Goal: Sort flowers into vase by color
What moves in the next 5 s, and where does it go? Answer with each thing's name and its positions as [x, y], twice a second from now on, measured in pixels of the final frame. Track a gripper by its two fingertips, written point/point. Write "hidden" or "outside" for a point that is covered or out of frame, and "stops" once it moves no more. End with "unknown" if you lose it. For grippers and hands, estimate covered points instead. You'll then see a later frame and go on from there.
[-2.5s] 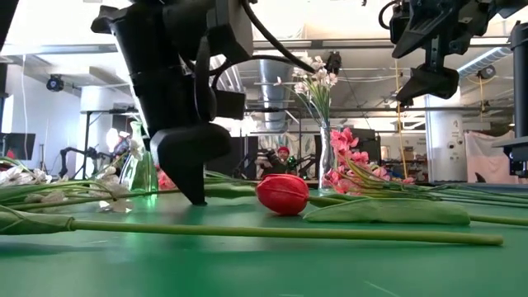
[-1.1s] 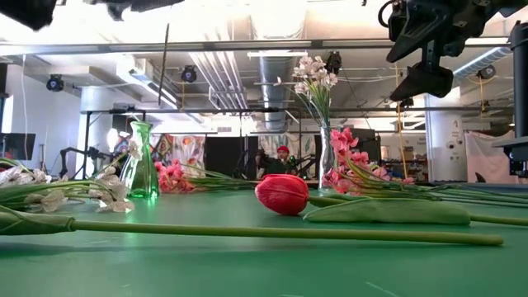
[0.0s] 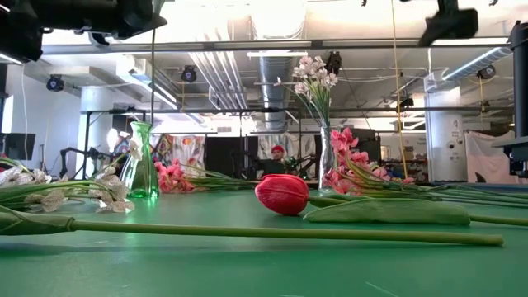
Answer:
red tulip: [154, 43] [153, 43] [156, 40] [159, 39] [156, 47] [155, 49] [155, 53] [154, 68] [160, 91] stops
robot's left gripper: [165, 22]/[165, 22] [167, 23]/[167, 23] [166, 18]/[166, 18] [179, 21]/[179, 21] [168, 44]/[168, 44] [167, 36]/[167, 36] [169, 41]/[169, 41] [165, 41]/[171, 38] [147, 43]/[161, 40] [137, 3]/outside outside
robot's right gripper: outside/[421, 42] outside/[431, 32] [431, 6]/[437, 38] [434, 18]/[438, 47] [433, 23]/[437, 50] [429, 20]/[433, 48] [429, 20]/[433, 48] [427, 19]/[432, 48] [425, 19]/[432, 48] [425, 19]/[434, 48] [437, 15]/[441, 51]

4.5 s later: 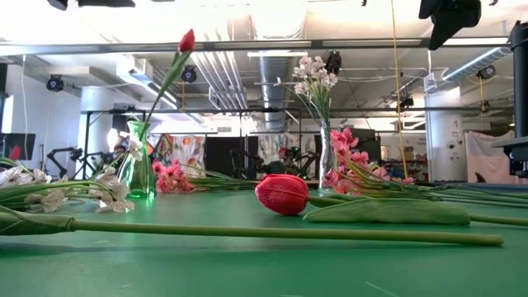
robot's left gripper: [137, 3]/outside outside outside outside outside [46, 59]/outside [41, 64]/outside outside outside outside outside
robot's right gripper: [425, 19]/[434, 48] [437, 15]/[441, 51] [465, 35]/[463, 71] [441, 77]/[423, 105] [504, 81]/[465, 120] [455, 102]/[424, 127] [429, 181]/[404, 167] [450, 169]/[416, 155] [380, 82]/[362, 79] [402, 35]/[385, 50] [417, 69]/[398, 77]

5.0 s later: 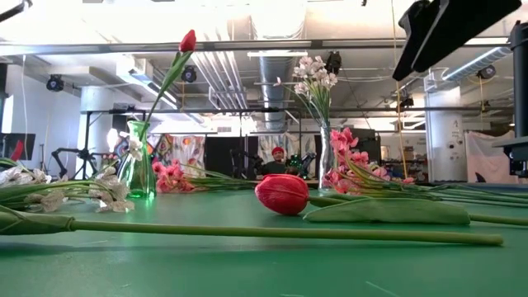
white flower bunch: [54, 190] [62, 191] [103, 29] [173, 19] [243, 9] hidden hidden [346, 12] [352, 35] [347, 40] [343, 48]
robot's left gripper: outside outside outside outside outside outside outside [242, 9]/outside outside [225, 6]/outside [222, 10]/outside
robot's right gripper: [417, 69]/[398, 77] [414, 52]/[394, 64] [436, 27]/[408, 47] outside/[361, 23] outside outside outside [335, 27]/[335, 28] [346, 37]/[347, 37] [337, 52]/[338, 53] [334, 60]/[335, 60]

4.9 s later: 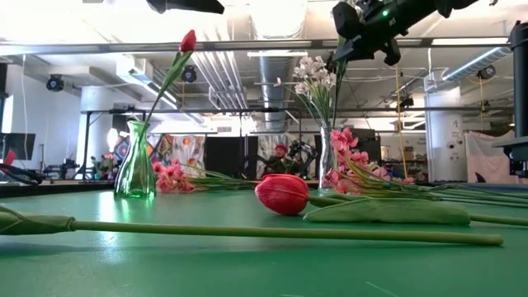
white flower bunch: [343, 48] [343, 48] [343, 48] [342, 50] [339, 74] [340, 94] stops
robot's left gripper: [223, 10]/outside [222, 11]/outside [221, 13]/[226, 1] [221, 14]/[226, 1] [217, 21]/[222, 9] [210, 32]/[216, 21] [194, 49]/[194, 33] [185, 48]/[180, 23] [165, 42]/[152, 11] [139, 49]/[124, 15] [87, 45]/outside
robot's right gripper: [334, 60]/[335, 60] [334, 60]/[335, 60] [334, 61]/[335, 61] [334, 60]/[335, 61] [328, 66]/[338, 71] [337, 60]/[354, 67] [346, 47]/[363, 63] [366, 28]/[378, 53] [402, 47]/[420, 73] [422, 55]/[440, 84] [460, 68]/[479, 95]

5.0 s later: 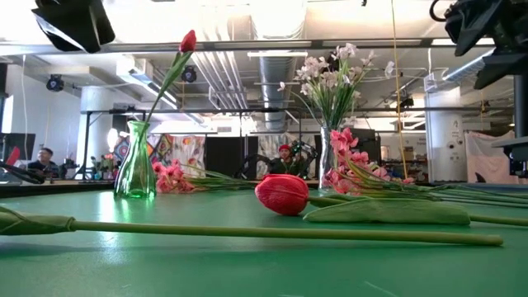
pink flower bunch: [400, 181] [400, 181] [400, 181] [400, 181] [400, 181] [397, 181] [379, 168] [364, 68] [358, 12] [326, 16] [319, 15]
robot's left gripper: [87, 45]/outside [4, 22]/outside outside outside [7, 81]/outside [84, 24]/outside outside outside outside outside outside
robot's right gripper: [460, 68]/[479, 95] [492, 67]/[490, 102] [474, 56]/[445, 95] [462, 131]/[463, 126] [460, 190]/[468, 180] [458, 203]/[463, 199] [451, 189]/[451, 189] [378, 46]/[378, 46] outside outside outside

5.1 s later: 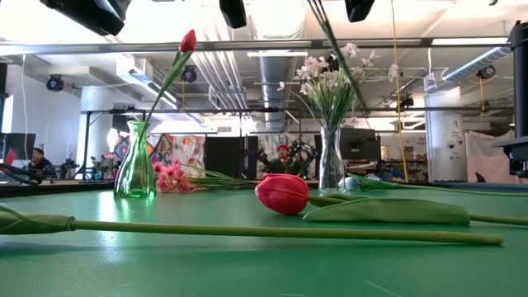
pink flower bunch: [319, 15] [278, 14] [203, 15] [148, 21] [138, 23] [141, 26] [144, 30] [145, 35] [149, 46] [150, 59] [156, 72]
robot's left gripper: outside outside outside outside [156, 22]/[156, 22] [157, 13]/[157, 13] [158, 22]/[158, 21] [157, 24]/[160, 22] [156, 27]/[165, 20] [155, 29]/[169, 18] [152, 40]/[167, 23]

